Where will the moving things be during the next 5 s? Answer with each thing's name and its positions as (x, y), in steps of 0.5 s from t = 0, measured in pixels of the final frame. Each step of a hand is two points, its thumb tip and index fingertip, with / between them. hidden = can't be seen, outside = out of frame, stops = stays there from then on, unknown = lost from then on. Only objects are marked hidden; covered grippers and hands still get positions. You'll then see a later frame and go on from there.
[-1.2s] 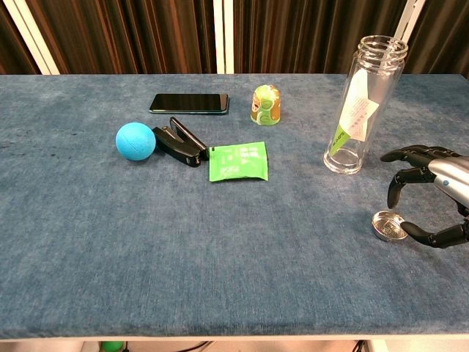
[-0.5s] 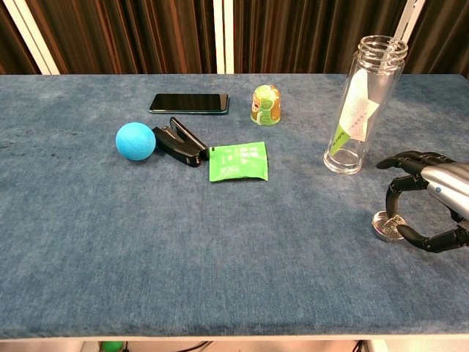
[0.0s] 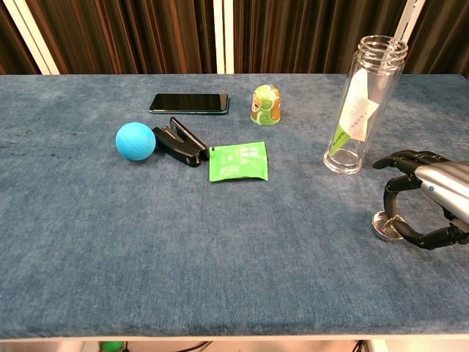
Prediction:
round metal tea strainer: (389, 227) (394, 207) (420, 98) (419, 15) (402, 11) (395, 30) (390, 41) (388, 44) (386, 46) (386, 48) (383, 50)
right robot hand: (394, 222)/(390, 219) (399, 201)/(397, 198) (428, 88)/(421, 84) (427, 9)/(420, 7) (406, 1)/(403, 0) (394, 15)/(395, 13) (388, 27)/(391, 24) (385, 31)/(388, 29) (383, 33)/(388, 31) (384, 37)/(384, 28) (388, 36)/(370, 6)

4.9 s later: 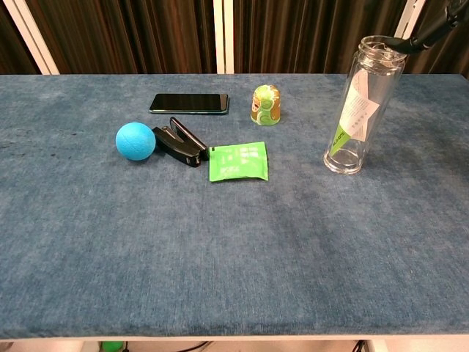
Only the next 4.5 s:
right robot hand: (386, 45)/(369, 9) (407, 41)/(383, 1) (425, 83)/(388, 18) (412, 101)/(374, 43) (405, 108)/(372, 52) (404, 112)/(371, 57) (403, 114)/(371, 61) (404, 113)/(376, 64) (403, 111)/(378, 66) (404, 96)/(373, 44)

